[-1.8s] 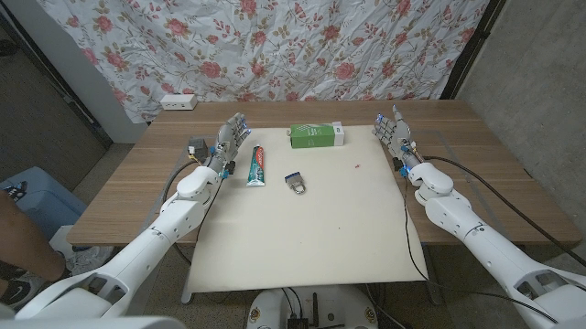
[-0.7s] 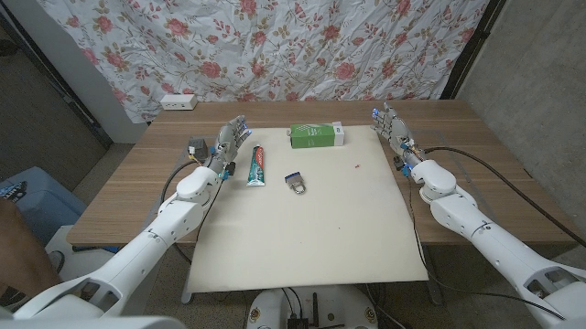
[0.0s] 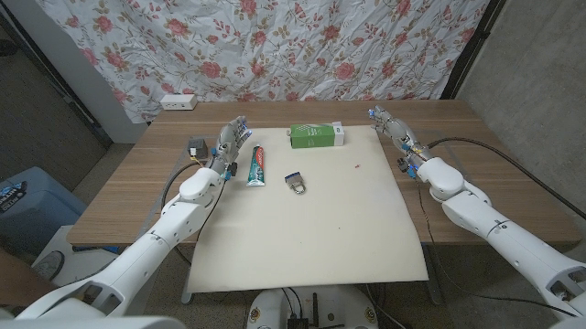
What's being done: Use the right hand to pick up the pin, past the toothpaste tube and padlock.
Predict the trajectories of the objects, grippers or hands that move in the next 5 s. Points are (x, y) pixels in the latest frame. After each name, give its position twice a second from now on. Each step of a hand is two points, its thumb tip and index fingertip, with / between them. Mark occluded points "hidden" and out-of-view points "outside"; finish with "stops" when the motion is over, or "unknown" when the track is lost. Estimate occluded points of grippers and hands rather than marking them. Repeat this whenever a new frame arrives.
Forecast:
right robot hand: (377, 106)/(370, 111) (371, 126)/(364, 113) (360, 127)/(359, 115) (353, 132)/(353, 119) (354, 142)/(351, 125) (357, 149)/(352, 132) (359, 155)/(352, 139) (361, 161)/(352, 146) (360, 164)/(352, 151) (358, 167)/(352, 156) (359, 168)/(352, 159)

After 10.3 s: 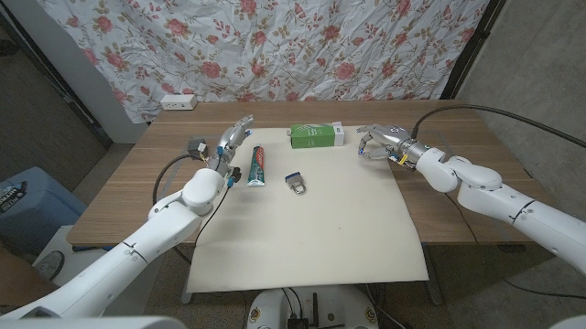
small red pin: (360, 154) (359, 152) (358, 149) (357, 148) (356, 146) (355, 146) (354, 145) (353, 145) (350, 146) (348, 147) (343, 148)
left robot hand: (249, 119)/(253, 116) (262, 121)/(263, 115) (277, 125)/(276, 117) (291, 132)/(289, 123) (304, 138)/(301, 129) (312, 147)/(310, 137) (316, 155)/(313, 145) (318, 163)/(316, 154) (317, 171)/(314, 162) (316, 175)/(314, 167) (316, 177)/(313, 168)
right robot hand: (362, 155)/(360, 153) (361, 153)/(359, 150) (359, 150)/(358, 147) (358, 149)/(357, 146) (357, 147)/(356, 145) (356, 147)/(355, 144) (355, 146)/(354, 143) (354, 146)/(353, 144) (351, 147)/(350, 145) (349, 148)/(348, 145) (344, 149)/(343, 146)

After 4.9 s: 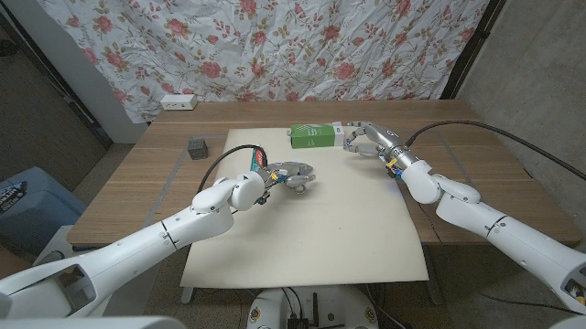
small red pin: (344, 148) (339, 149) (335, 152) (333, 156) (332, 160) (331, 163) (331, 165) (332, 166) stops
right robot hand: (345, 149)/(344, 146) (340, 150)/(340, 147) (336, 153)/(335, 150) (335, 157)/(333, 154) (334, 161)/(332, 158) (333, 164)/(331, 162) (333, 166)/(331, 164) (334, 167)/(332, 164) stops

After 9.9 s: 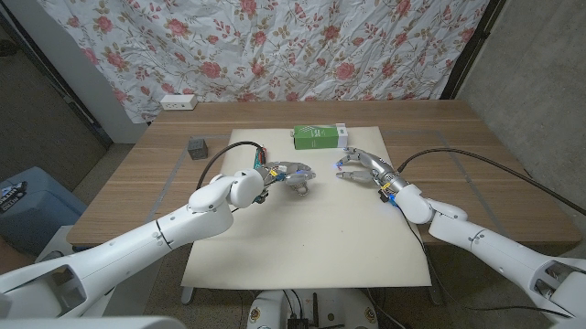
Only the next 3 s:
left robot hand: (316, 175)/(311, 169) (314, 173)/(309, 166) (311, 167)/(307, 162) (307, 160)/(303, 154) (299, 150)/(294, 145) (286, 140)/(283, 135) (276, 133)/(275, 129)
right robot hand: (336, 175)/(337, 164) (336, 175)/(337, 161) (338, 171)/(338, 154) (339, 164)/(342, 148) (339, 158)/(346, 141) (342, 150)/(348, 136) (345, 143)/(351, 132)

